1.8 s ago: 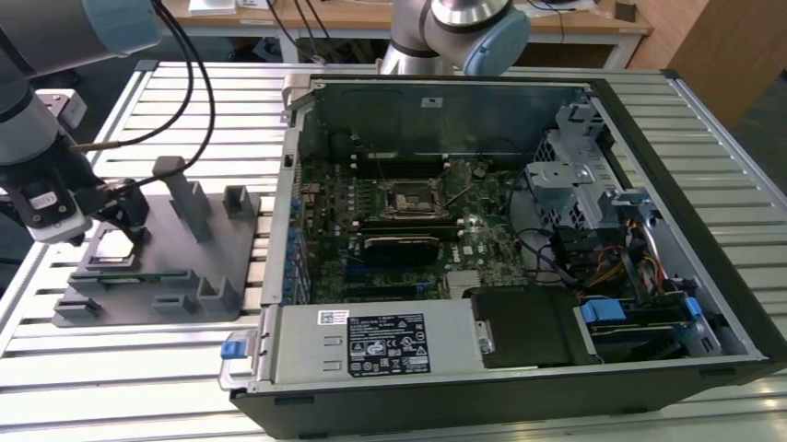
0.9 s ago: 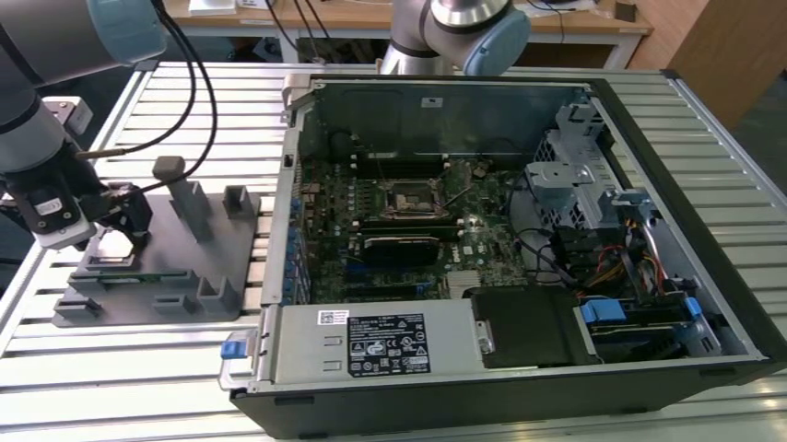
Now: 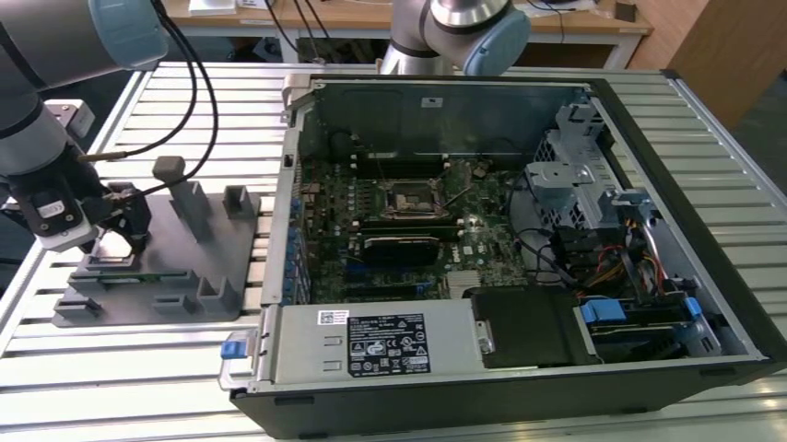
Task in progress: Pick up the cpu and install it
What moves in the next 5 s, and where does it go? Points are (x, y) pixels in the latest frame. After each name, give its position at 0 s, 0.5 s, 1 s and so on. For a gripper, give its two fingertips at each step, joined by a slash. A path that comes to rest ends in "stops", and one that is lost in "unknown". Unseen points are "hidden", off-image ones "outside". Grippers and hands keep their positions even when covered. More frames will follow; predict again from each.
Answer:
silver square CPU: (114, 247) (114, 247) (114, 247) (114, 247) (114, 246) (113, 245) (111, 244) (108, 241) (103, 235) (99, 230) (96, 227)
gripper: (148, 254)/(103, 255) (148, 253)/(104, 255) (148, 254)/(105, 255) (146, 254)/(108, 256) (146, 254)/(108, 256) (144, 255)/(111, 256) (142, 253)/(109, 254) (139, 249)/(105, 250) (135, 243)/(100, 245) (131, 238)/(96, 239) (130, 238)/(95, 239)

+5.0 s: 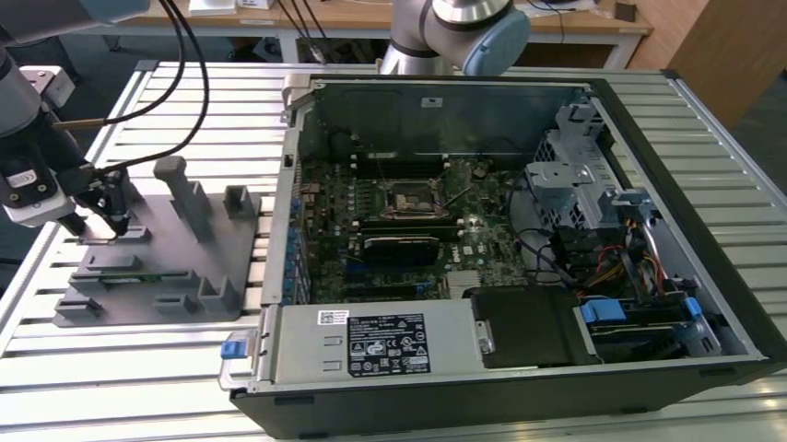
silver square CPU: (96, 227) (94, 225) (91, 222) (89, 220) (87, 217) (84, 214) (81, 210) (78, 207) (75, 203) (71, 199) (67, 195)
gripper: (130, 238)/(95, 239) (130, 237)/(95, 239) (128, 235)/(93, 236) (126, 232)/(90, 233) (123, 229)/(87, 230) (121, 225)/(84, 227) (118, 221)/(81, 223) (115, 218)/(77, 219) (112, 214)/(74, 216) (109, 210)/(70, 212) (106, 207)/(67, 208)

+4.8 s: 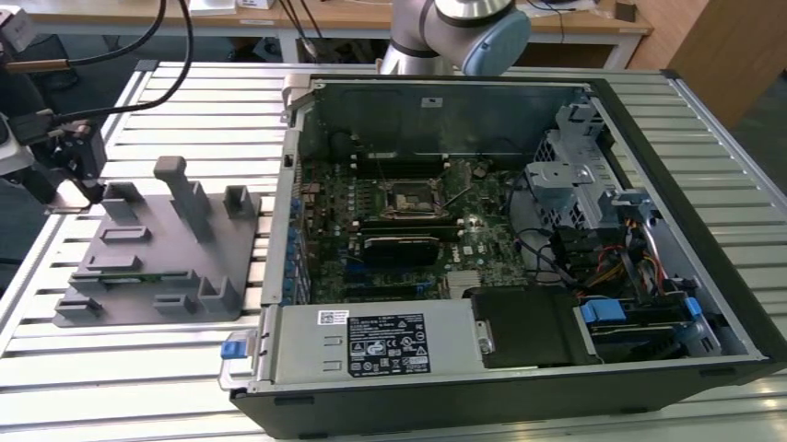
silver square CPU: (69, 196) (65, 193) (61, 189) (57, 184) (53, 180) (48, 176) (45, 172) (41, 168) (38, 164) (35, 160) (33, 157)
gripper: (107, 208)/(68, 209) (104, 204)/(65, 205) (101, 200)/(61, 201) (98, 196)/(58, 197) (95, 192)/(54, 193) (92, 189)/(51, 190) (89, 185)/(48, 186) (87, 181)/(45, 182) (84, 178)/(42, 180) (82, 175)/(39, 176) (80, 172)/(36, 173)

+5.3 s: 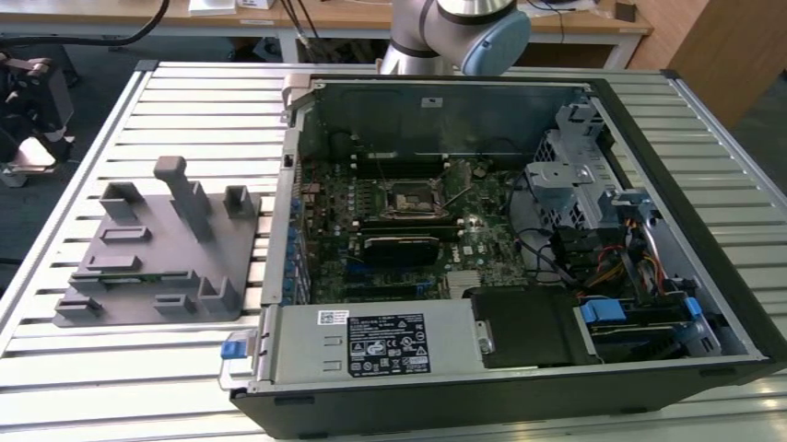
silver square CPU: (31, 155) (28, 152) (26, 149) (23, 146) (21, 144) (19, 142) (17, 139) (15, 136) (12, 132) (8, 128) (4, 122)
gripper: (78, 171)/(35, 172) (76, 167)/(32, 168) (74, 165)/(30, 166) (73, 163)/(28, 164) (71, 162)/(27, 163) (70, 159)/(25, 160) (68, 157)/(23, 158) (66, 155)/(21, 156) (64, 152)/(18, 153) (60, 147)/(14, 148) (56, 141)/(9, 142)

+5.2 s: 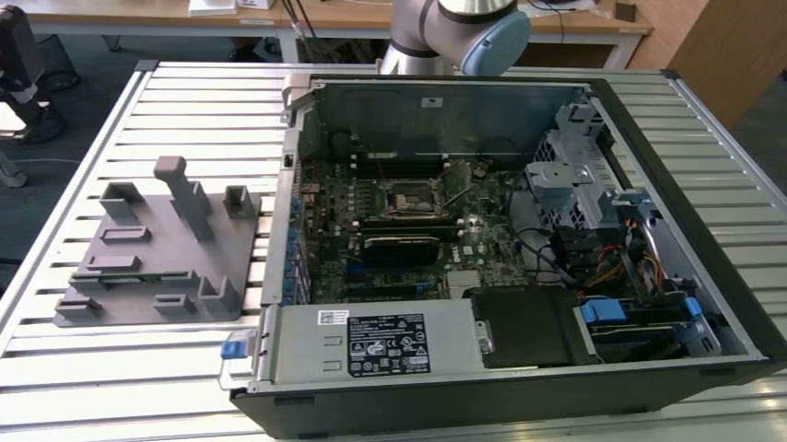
silver square CPU: (2, 119) (1, 114) (0, 109) hidden hidden hidden hidden hidden hidden (0, 86) (2, 85)
gripper: (54, 139)/(7, 140) (49, 132)/(1, 133) (43, 125)/outside (36, 116)/outside (31, 109)/outside (31, 109)/outside (32, 109)/outside (36, 109)/outside (43, 109)/outside (50, 109)/outside (56, 109)/(5, 110)

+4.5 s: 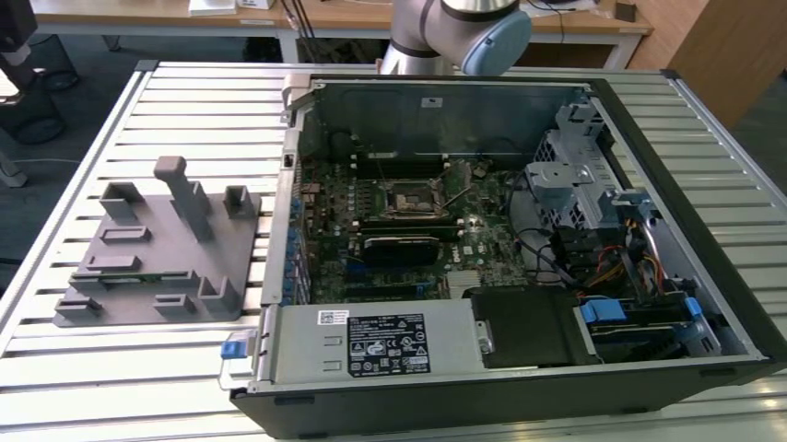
silver square CPU: (0, 86) (2, 85) (6, 85) (11, 85) (17, 85) (23, 85) (31, 85) (38, 86) (46, 86) (52, 86) (58, 86)
gripper: (50, 109)/outside (56, 109)/(5, 110) (60, 109)/(10, 110) (66, 109)/(15, 109) (71, 109)/(20, 109) (76, 109)/(26, 109) (84, 108)/(34, 109) (90, 108)/(41, 109) (97, 108)/(48, 109) (103, 108)/(54, 109) (108, 108)/(58, 109)

